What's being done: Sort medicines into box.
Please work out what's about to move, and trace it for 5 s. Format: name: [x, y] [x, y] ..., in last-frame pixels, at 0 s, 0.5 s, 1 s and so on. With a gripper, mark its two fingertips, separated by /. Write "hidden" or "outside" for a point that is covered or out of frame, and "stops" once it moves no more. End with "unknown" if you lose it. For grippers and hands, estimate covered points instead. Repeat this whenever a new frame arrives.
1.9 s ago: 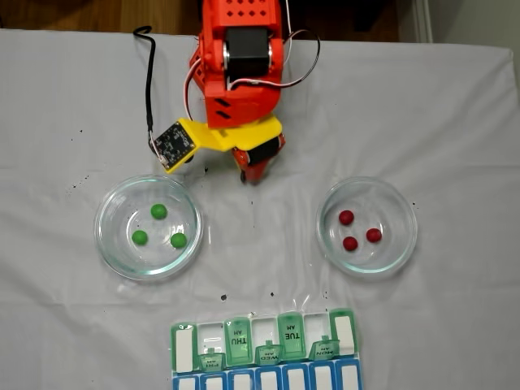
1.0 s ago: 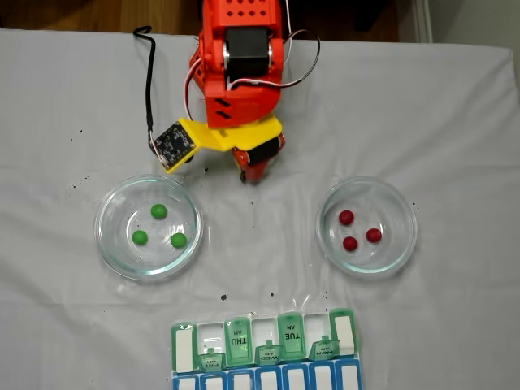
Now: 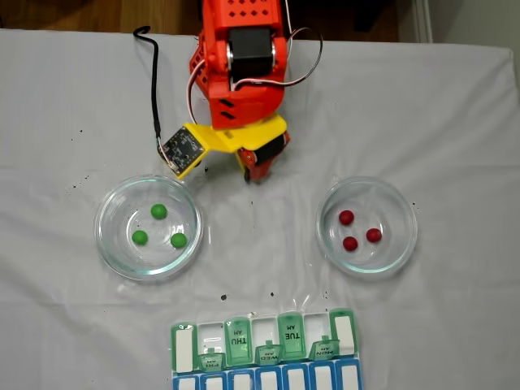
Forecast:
gripper: [243, 175]/[243, 175] [243, 175]/[243, 175] [254, 175]/[254, 175] [305, 183]/[305, 183] [349, 173]/[349, 173] [357, 200]/[357, 200] [352, 215]/[354, 216] [367, 216]/[377, 222] [369, 220]/[384, 230] [368, 223]/[383, 233] [364, 228]/[380, 239]

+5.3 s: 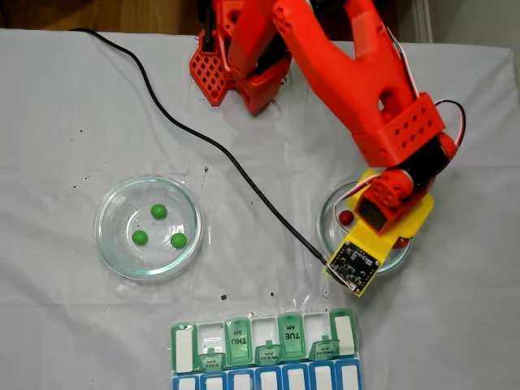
gripper: [367, 232]/[384, 243] [364, 231]/[383, 243] [364, 230]/[382, 242] [365, 230]/[373, 235] [370, 236]/[378, 243] [333, 288]/[337, 299] [309, 306]/[312, 316] [318, 317]/[322, 327] [319, 319]/[323, 329] [318, 323]/[324, 336] [320, 309]/[328, 326]

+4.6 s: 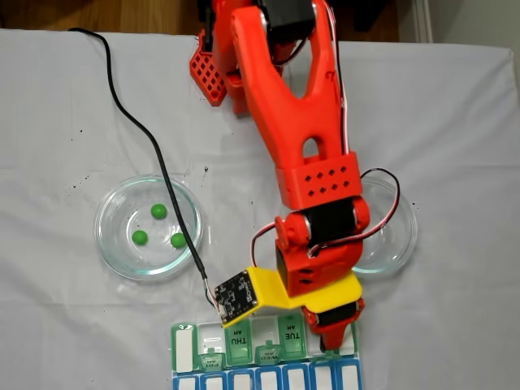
gripper: [318, 323]/[327, 343] [322, 304]/[325, 309] [353, 250]/[353, 250] [348, 209]/[348, 209] [344, 212]/[357, 222] [345, 218]/[364, 234] [340, 213]/[361, 230] [334, 210]/[353, 226] [335, 207]/[351, 220] [335, 203]/[349, 214] [336, 203]/[342, 208]

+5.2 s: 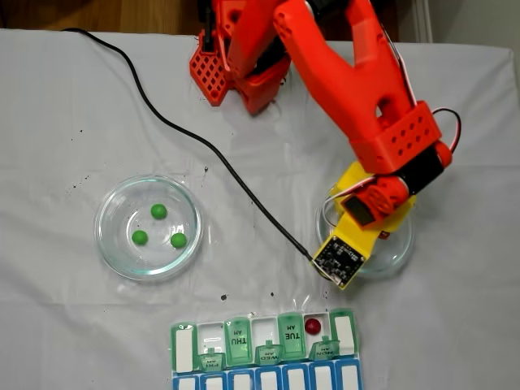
gripper: [333, 201]/[340, 206] [343, 254]/[349, 263] [267, 298]/[271, 307] [251, 308]/[255, 317] [260, 330]/[264, 340] [268, 316]/[276, 333] [264, 320]/[273, 341] [301, 289]/[306, 297] [346, 226]/[346, 226] [341, 217]/[359, 223] [335, 222]/[361, 231]

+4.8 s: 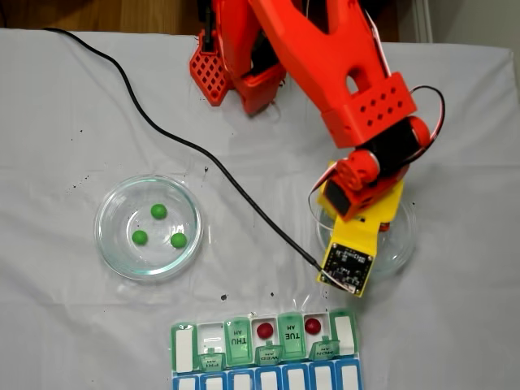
gripper: [338, 220]/[363, 229] [335, 226]/[362, 235] [328, 232]/[353, 240] [329, 241]/[351, 246] [331, 249]/[348, 253] [330, 250]/[345, 253] [332, 245]/[332, 246] [339, 230]/[353, 237] [343, 196]/[361, 208] [338, 184]/[350, 193] [339, 192]/[339, 192]

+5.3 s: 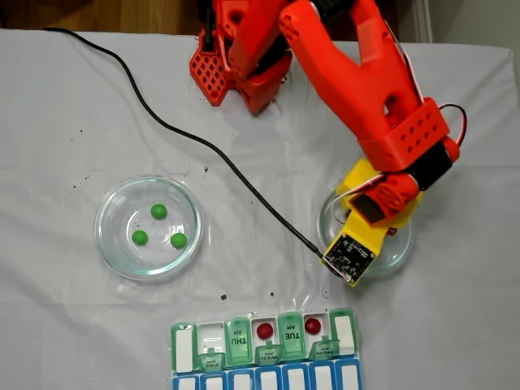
gripper: [339, 198]/[339, 198] [346, 197]/[349, 199] [346, 195]/[364, 208] [349, 192]/[370, 209] [353, 185]/[373, 201] [352, 178]/[370, 192] [354, 175]/[361, 181] [361, 188]/[368, 192] [368, 231]/[376, 237] [358, 274]/[367, 281] [254, 305]/[260, 314]

